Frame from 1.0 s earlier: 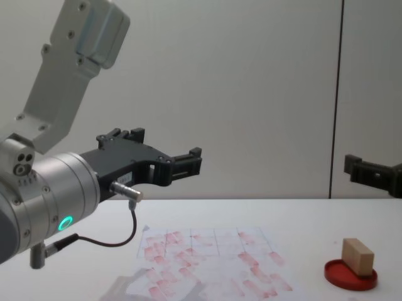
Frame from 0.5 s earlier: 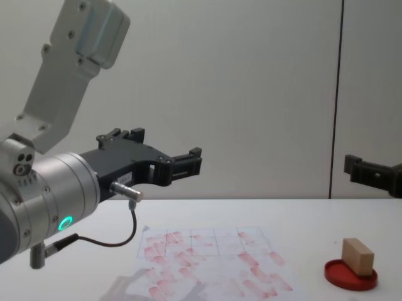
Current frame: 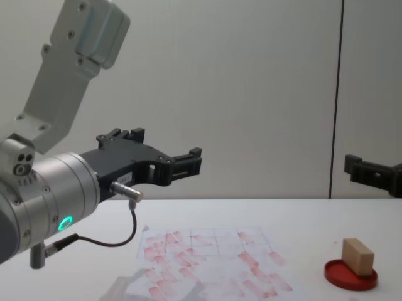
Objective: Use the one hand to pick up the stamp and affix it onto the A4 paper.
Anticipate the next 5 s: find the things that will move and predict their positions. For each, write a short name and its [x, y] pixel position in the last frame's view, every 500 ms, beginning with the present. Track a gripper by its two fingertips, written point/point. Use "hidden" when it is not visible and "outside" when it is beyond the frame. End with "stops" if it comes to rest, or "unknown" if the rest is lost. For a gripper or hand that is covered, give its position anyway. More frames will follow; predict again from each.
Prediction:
wooden block stamp: [357, 256] [357, 256] [357, 256] [357, 256] [357, 256] [357, 256] [357, 256] [349, 246] [313, 239] [264, 257] [235, 284]
robot's right gripper: [345, 164]/[401, 154] [354, 168]/outside [369, 192]/outside [353, 222]/outside [333, 249]/[384, 239] [329, 256]/[368, 250] [344, 250]/[360, 247] [342, 239]/[353, 237] [304, 231]/[314, 228] [249, 248]/[259, 243] [219, 283]/[229, 276]

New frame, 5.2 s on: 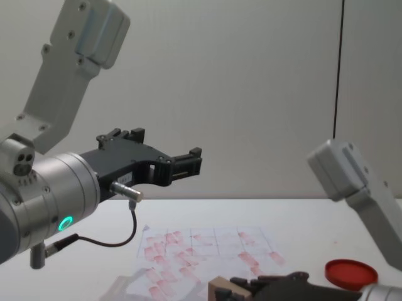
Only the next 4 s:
wooden block stamp: [229, 297] [228, 300] [227, 299] [238, 243] [283, 226] [324, 222] [353, 235] [360, 245] [353, 256]
robot's right gripper: [217, 296]/[228, 288] outside outside/[225, 297] [226, 237]/[237, 232] [269, 207]/[280, 203] [315, 215]/[326, 212] [345, 231]/[356, 228] [352, 234]/[363, 232] [339, 244]/[353, 241]

